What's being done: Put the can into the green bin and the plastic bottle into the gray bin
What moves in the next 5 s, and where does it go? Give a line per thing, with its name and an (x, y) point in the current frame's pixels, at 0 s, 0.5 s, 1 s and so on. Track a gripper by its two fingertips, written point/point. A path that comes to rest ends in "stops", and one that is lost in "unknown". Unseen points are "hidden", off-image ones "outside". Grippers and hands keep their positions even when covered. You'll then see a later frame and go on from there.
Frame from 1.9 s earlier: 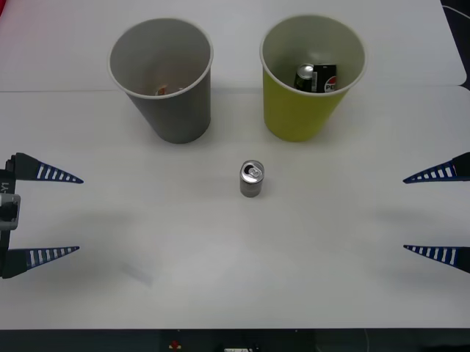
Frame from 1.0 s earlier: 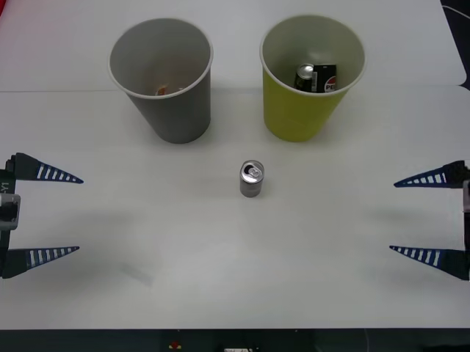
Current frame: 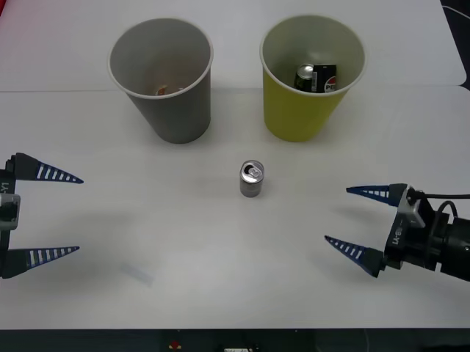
black Pepsi can: (251, 178) (251, 178) (251, 178) (251, 178) (251, 178) (251, 178) (255, 176) (270, 176) (298, 177) (328, 167) (358, 153)
robot's right gripper: (323, 234)/(343, 192) (288, 222)/(316, 187) (261, 211)/(292, 180) (244, 201)/(275, 172) (234, 193)/(264, 164) (234, 186)/(258, 164) (246, 174)/(248, 172) (259, 171)/(261, 169) (285, 174)/(286, 171) (321, 174)/(322, 172) (343, 149)/(345, 147)

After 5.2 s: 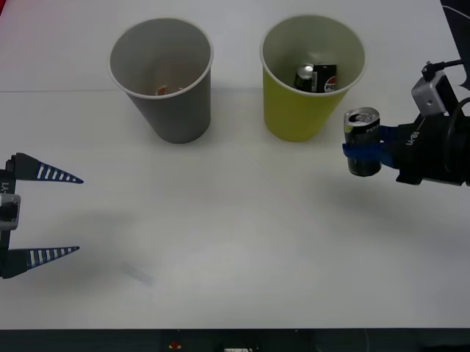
black Pepsi can: (363, 142) (374, 101) (370, 65) (354, 44) (339, 38) (328, 50) (318, 68) (308, 86) (306, 89) stops
robot's right gripper: (347, 138)/(349, 135) (360, 100)/(362, 98) (354, 61)/(356, 59) (337, 43)/(340, 41) (326, 37)/(328, 35) (315, 37)/(317, 35) (302, 43)/(324, 23) (307, 37)/(343, 2) (334, 71)/(363, 30) (360, 135)/(380, 81) (370, 194)/(380, 135)

